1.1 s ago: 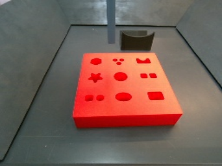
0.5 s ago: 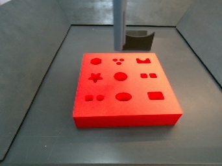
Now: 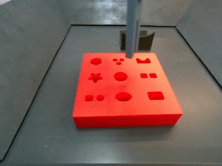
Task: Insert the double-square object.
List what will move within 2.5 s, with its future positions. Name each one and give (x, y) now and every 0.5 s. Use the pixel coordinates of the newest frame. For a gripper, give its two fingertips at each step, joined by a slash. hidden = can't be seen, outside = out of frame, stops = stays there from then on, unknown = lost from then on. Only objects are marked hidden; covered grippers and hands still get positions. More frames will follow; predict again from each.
blue-gray double-square peg: (134, 15) (147, 21) (145, 29) (142, 37) (148, 40) (154, 45)
robot gripper: (140, 1)/(130, 0) (154, 8)/(144, 7) (153, 18)/(144, 16) (147, 30)/(142, 26) (152, 33)/(149, 28) (158, 39)/(155, 34)

